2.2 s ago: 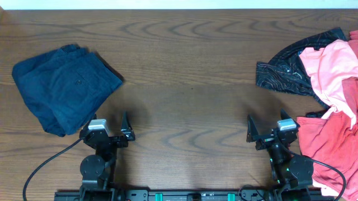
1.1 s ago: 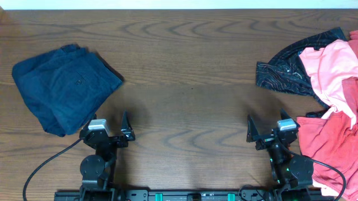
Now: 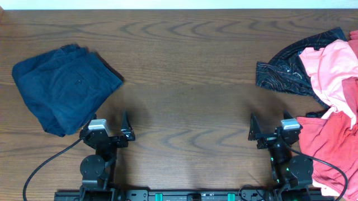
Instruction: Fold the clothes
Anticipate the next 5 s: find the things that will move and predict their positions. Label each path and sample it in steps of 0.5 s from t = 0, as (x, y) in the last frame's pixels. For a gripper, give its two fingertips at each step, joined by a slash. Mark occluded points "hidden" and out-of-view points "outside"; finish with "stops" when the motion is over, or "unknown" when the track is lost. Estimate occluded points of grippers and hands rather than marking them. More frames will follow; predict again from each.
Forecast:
red t-shirt: (335, 140) (335, 140) (335, 139) (334, 137) (334, 134) (327, 119) (314, 96) (277, 91) (258, 91) (255, 93) (255, 93)
pink garment: (333, 77) (333, 77) (333, 77) (334, 78) (334, 79) (332, 96) (330, 123) (323, 119) (314, 120) (307, 127) (307, 127)
black patterned garment: (302, 68) (302, 68) (302, 68) (302, 68) (302, 69) (303, 73) (304, 78) (293, 84) (281, 88) (274, 89) (274, 89)
robot's left gripper: (97, 115)/(125, 112) (97, 120)/(126, 117) (106, 115)/(134, 113) (109, 117)/(136, 114) (109, 117)/(136, 114) (109, 117)/(136, 114) (109, 116)/(136, 114) (109, 116)/(136, 114) (117, 107)/(142, 103) (167, 109)/(189, 110) (208, 119)/(228, 118)
robot's right gripper: (253, 114)/(283, 111) (261, 110)/(292, 111) (270, 103)/(297, 107) (296, 124)/(308, 129) (303, 127)/(303, 127) (331, 93)/(331, 93) (263, 57)/(263, 57) (164, 67)/(164, 67) (182, 67)/(208, 56) (267, 71)/(299, 77) (280, 79)/(312, 88)

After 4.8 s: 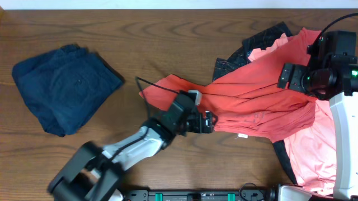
red t-shirt: (255, 93) (253, 92) (241, 85) (205, 76) (193, 82) (192, 73) (189, 83) stops
pink garment: (307, 127) (306, 127) (302, 126) (287, 123) (280, 123) (277, 118) (324, 120) (327, 126) (329, 134) (329, 136) (336, 142)
black patterned garment: (274, 89) (274, 89) (270, 92) (264, 100) (257, 100) (246, 96) (299, 106) (291, 98) (293, 97) (305, 99) (326, 103)
robot's left gripper: (197, 116)/(218, 119) (215, 113)/(219, 112) (195, 77)/(195, 77) (121, 64)/(121, 63) (118, 69)/(118, 69) (115, 73)/(116, 72) (104, 76)/(104, 76) (107, 83)/(107, 83) (116, 83)/(116, 83) stops
robot's right gripper: (280, 78)/(312, 87) (280, 82)/(312, 91) (282, 87)/(310, 94) (269, 100)/(270, 100) (226, 104)/(226, 104) (254, 83)/(254, 83) (342, 111)/(344, 113) (294, 79)/(301, 83) (279, 83)/(279, 83) (335, 99)/(339, 101) (322, 67)/(333, 76)

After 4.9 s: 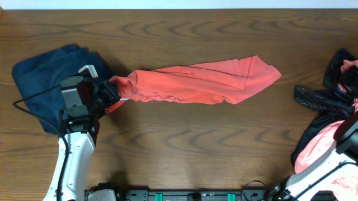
red t-shirt: (190, 83) (190, 83) (188, 84) (191, 89) (198, 98) (200, 106) (200, 111) (200, 111) (217, 105) (212, 84) (208, 77)
robot's left gripper: (116, 84)/(116, 83) (117, 87)/(117, 87) (117, 87)/(117, 87) (118, 90)/(118, 90) (115, 86)/(116, 85) (117, 93)/(118, 93) (114, 93)/(115, 93) (114, 93)/(115, 93) (121, 94)/(122, 93) (125, 63)/(126, 63) (135, 96)/(156, 92)
robot's right gripper: (336, 78)/(346, 88) (249, 71)/(262, 73) (230, 87)/(237, 87) (249, 62)/(249, 62) (269, 79)/(269, 79) (261, 93)/(272, 93) (247, 103)/(262, 103) (250, 108)/(250, 108) (280, 72)/(280, 72) (295, 12)/(304, 15) (279, 58)/(307, 67)

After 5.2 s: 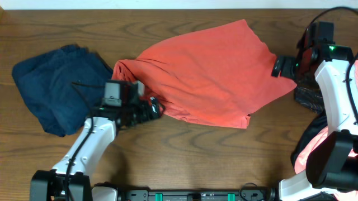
red t-shirt: (207, 77) (205, 77) (203, 77) (200, 80) (194, 85) (194, 85) (194, 85) (194, 86) (194, 86) (192, 87) (190, 88)
robot's left gripper: (147, 116)/(167, 110) (173, 124)/(192, 120) (188, 119)/(189, 118) (172, 125)/(172, 125) (119, 127)/(131, 120) (130, 140)/(146, 131) (148, 134)/(159, 130) (150, 133)/(160, 129) (151, 138)/(152, 138) (143, 139)/(144, 139) (140, 138)/(141, 138)
robot's right gripper: (274, 74)/(301, 82) (263, 86)/(290, 92) (262, 86)/(290, 92) (262, 86)/(290, 92) (262, 88)/(290, 94) (262, 91)/(290, 97) (262, 93)/(290, 98) (262, 93)/(290, 99) (262, 93)/(290, 99) (261, 104)/(289, 110) (255, 107)/(278, 116)

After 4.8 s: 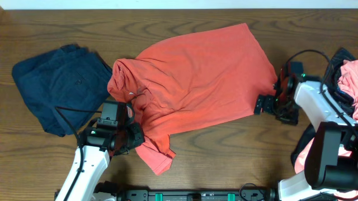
red t-shirt: (190, 88) (190, 88) (190, 88) (191, 89) (215, 91) (227, 100) (232, 112) (232, 120) (239, 119) stops
robot's left gripper: (141, 138)/(141, 137) (140, 139)/(141, 139) (140, 139)/(141, 139) (139, 134)/(140, 134) (117, 92)/(118, 91) (84, 72)/(85, 72) (110, 87)/(111, 87) (124, 105)/(128, 103) (135, 112)/(148, 106) (174, 107)/(190, 108) (181, 114)/(191, 116)
robot's right gripper: (255, 113)/(280, 121) (262, 101)/(281, 111) (276, 100)/(277, 101) (290, 99)/(290, 99) (356, 67)/(356, 67) outside outside (354, 71)/(354, 71) (354, 73)/(354, 73) stops

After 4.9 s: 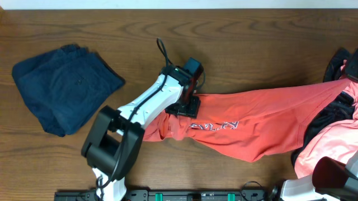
red t-shirt: (239, 119) (239, 118) (226, 112) (217, 107) (218, 90) (220, 45) (217, 14) (214, 63) (213, 76) (212, 71) (212, 71)
robot's left gripper: (179, 113)/(194, 116) (180, 113)/(180, 113) (125, 72)/(126, 72) (77, 76)/(78, 76) (100, 42)/(100, 41) outside (112, 17)/(113, 17) (136, 107)/(137, 107) (137, 134)/(138, 134) (138, 88)/(139, 88) (136, 77)/(136, 76)
robot's right gripper: (354, 75)/(354, 75) (354, 74)/(354, 74) (350, 66)/(350, 66) outside outside outside outside (322, 93)/(322, 93) (319, 111)/(319, 111) (311, 77)/(311, 77) (300, 71)/(300, 71)

